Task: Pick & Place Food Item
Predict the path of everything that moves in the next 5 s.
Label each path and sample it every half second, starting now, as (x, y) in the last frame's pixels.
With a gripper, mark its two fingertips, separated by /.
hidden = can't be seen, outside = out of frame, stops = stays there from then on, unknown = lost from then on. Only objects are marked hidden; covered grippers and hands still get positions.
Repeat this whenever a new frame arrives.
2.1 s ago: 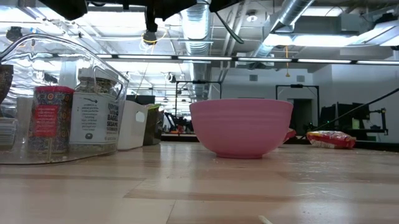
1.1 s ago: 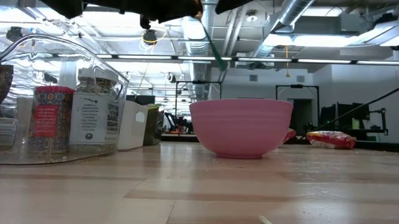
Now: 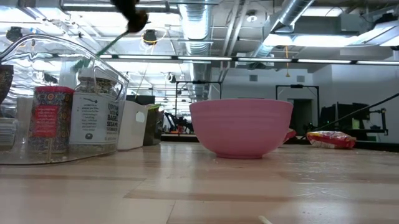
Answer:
green spatula with wooden handle: (110, 45) (102, 75) (103, 93) (105, 108) hidden hidden hidden hidden hidden hidden hidden
robot's left gripper: (139, 30)/(139, 30) (125, 67)/(125, 67) (120, 97)/(120, 97) (121, 108)/(121, 108) (126, 104)/(124, 104) (168, 12)/(165, 3) outside outside stops
robot's right gripper: outside outside outside outside outside outside (298, 32)/(310, 30) (311, 74)/(315, 69) (315, 96)/(321, 92) (330, 120)/(337, 117) (325, 125)/(332, 122)

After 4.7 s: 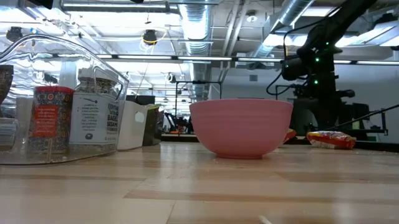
red and yellow ramen packet: (331, 139) (330, 139) (329, 139) (320, 123) (287, 92) (225, 70) (178, 71) (154, 77) (145, 83) (145, 91) (145, 96)
robot's left gripper: outside outside outside outside outside (132, 11)/(136, 10) (108, 10)/(115, 12) (105, 12)/(111, 12) stops
robot's right gripper: (323, 121)/(330, 118) (329, 130)/(336, 127) (325, 127)/(326, 127) (314, 111)/(314, 111) (294, 73)/(294, 73) (227, 54)/(227, 54) (182, 70)/(182, 70) (163, 63)/(163, 63) (151, 65)/(151, 65) (148, 81)/(148, 81) (152, 86)/(152, 86)

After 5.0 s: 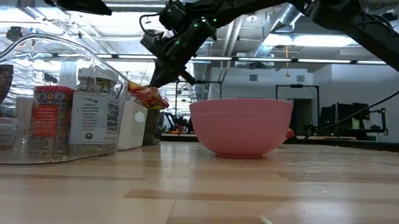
red and white ramen packet: (273, 135) (273, 135) (273, 135) (273, 135) (273, 135) (273, 135) (273, 135) (273, 135) (273, 135) (273, 135) (274, 122)
robot's left gripper: (104, 11)/(111, 12) (104, 11)/(111, 12) (104, 11)/(111, 12) (104, 11)/(111, 12) (104, 9)/(110, 8) (104, 5)/(109, 3) (105, 5)/(111, 3) (105, 4)/(111, 2) stops
robot's right gripper: (152, 86)/(152, 86) (140, 77)/(147, 80) (138, 93)/(140, 95) (134, 63)/(136, 65) (211, 69)/(213, 69) (242, 76)/(246, 74) (271, 99)/(278, 100) (280, 117)/(287, 119) (278, 119)/(284, 120) (279, 132)/(283, 133) (274, 110)/(274, 110)

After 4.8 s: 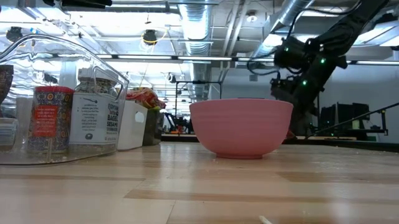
red and white ramen packet: (273, 135) (276, 102) (279, 68) (285, 40) (291, 19) (291, 8) (290, 2) (290, 1) (287, 2) (269, 10) (251, 19)
robot's left gripper: (105, 4)/(111, 2) (128, 6)/(131, 5) (177, 7)/(180, 6) outside outside outside outside outside outside outside outside
robot's right gripper: (279, 126)/(279, 126) (272, 82)/(272, 82) (281, 37)/(281, 37) outside outside outside outside outside outside outside outside

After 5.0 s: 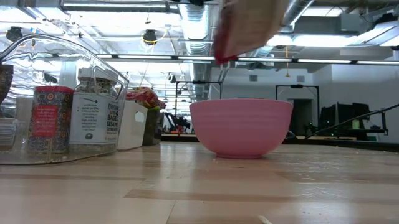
red and white ramen packet: (251, 19) (170, 39) (113, 57) (93, 71) (74, 84) (86, 82) (106, 75) (115, 79) (118, 89) (122, 98) (122, 99)
robot's left gripper: outside (143, 20)/(143, 20) (104, 52)/(104, 52) (103, 51)/(103, 51) (88, 72)/(88, 72) (106, 52)/(106, 52) (111, 51)/(111, 51) (101, 63)/(101, 63) (112, 71)/(112, 71) (123, 78)/(124, 78) (121, 74)/(128, 74)

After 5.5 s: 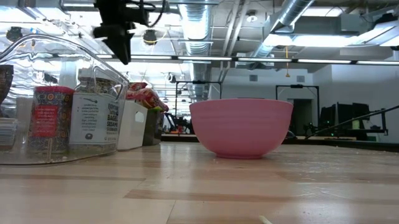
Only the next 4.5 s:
red and white ramen packet: (121, 98) (121, 98) (121, 98) (121, 99) (119, 95) (117, 82) (109, 92) (111, 95) (113, 99) (115, 102)
robot's left gripper: (129, 60)/(127, 63) (119, 66)/(109, 70) (121, 80)/(110, 84) (119, 87)/(113, 89) (115, 87)/(115, 87) (112, 67)/(112, 67) (106, 78)/(106, 78) (113, 86)/(113, 86) (108, 72)/(108, 72) (116, 84)/(116, 84)

